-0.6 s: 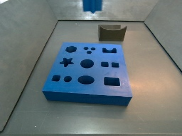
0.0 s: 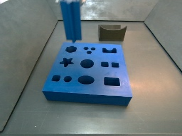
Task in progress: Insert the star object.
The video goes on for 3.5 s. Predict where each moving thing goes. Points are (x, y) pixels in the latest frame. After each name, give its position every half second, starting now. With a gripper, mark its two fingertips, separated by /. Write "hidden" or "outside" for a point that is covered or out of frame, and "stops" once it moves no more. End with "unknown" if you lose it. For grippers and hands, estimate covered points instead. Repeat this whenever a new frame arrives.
blue star peg: (72, 20) (70, 31) (68, 42) (66, 49) (64, 48) (65, 50) (65, 57) (64, 63)
blue block with shaped holes: (88, 73) (88, 73) (88, 73) (88, 73) (88, 73) (88, 73) (88, 74) (88, 78)
gripper: (80, 14)/(65, 14) (76, 31)/(63, 31) (75, 42)/(62, 42) (71, 44)/(59, 43) (72, 44)/(60, 43) (72, 44)/(60, 43) (72, 53)/(60, 52) (71, 61)/(59, 60)

